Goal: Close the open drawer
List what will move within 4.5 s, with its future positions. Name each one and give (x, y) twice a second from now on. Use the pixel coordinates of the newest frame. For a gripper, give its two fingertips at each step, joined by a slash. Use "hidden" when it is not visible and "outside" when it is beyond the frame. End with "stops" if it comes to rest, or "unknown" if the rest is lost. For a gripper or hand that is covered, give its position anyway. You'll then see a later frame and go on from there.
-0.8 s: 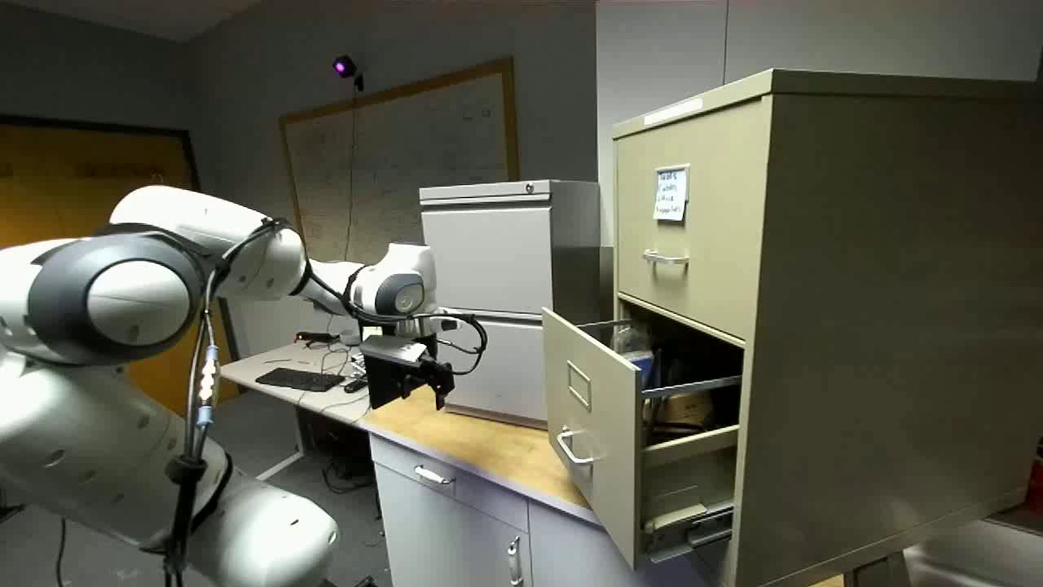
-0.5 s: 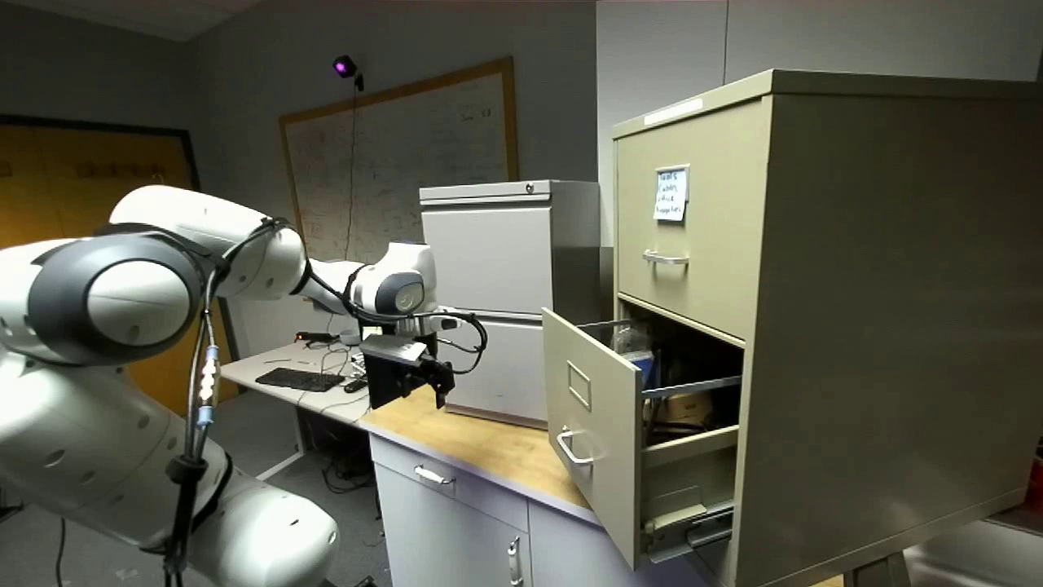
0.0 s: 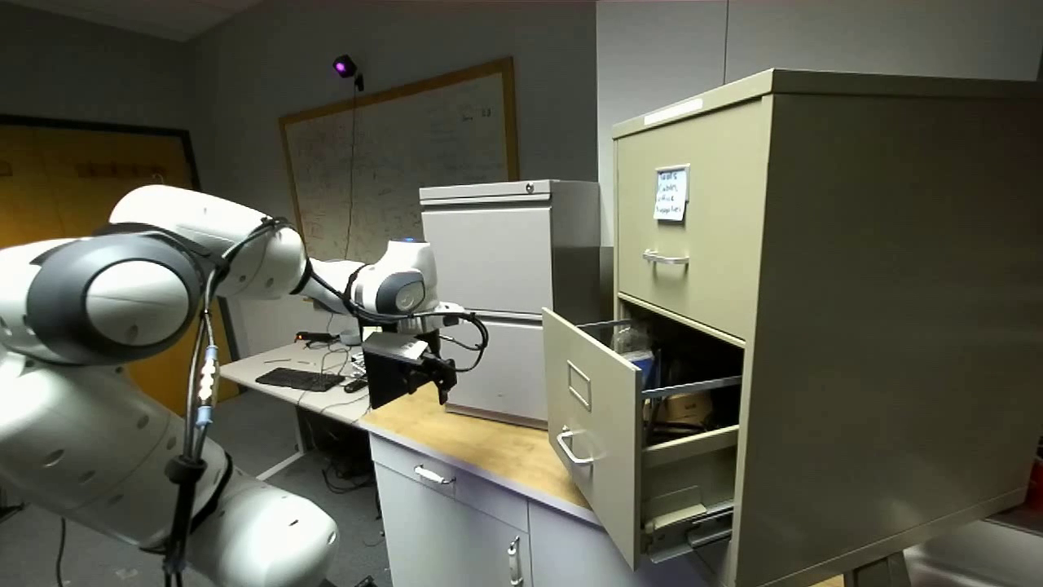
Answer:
beige filing cabinet drawer: (632, 429) (632, 429) (632, 429) (632, 429) (639, 427) (647, 424) (658, 420) (663, 418) (670, 415) (678, 412)
gripper: (444, 402)/(414, 393) (466, 382)/(455, 378) (504, 376)/(504, 376) (544, 381)/(544, 381) (551, 380)/(551, 380) (570, 376)/(570, 376) (589, 371)/(589, 371) (598, 369)/(598, 369) (606, 367)/(606, 367) (622, 365)/(622, 364)

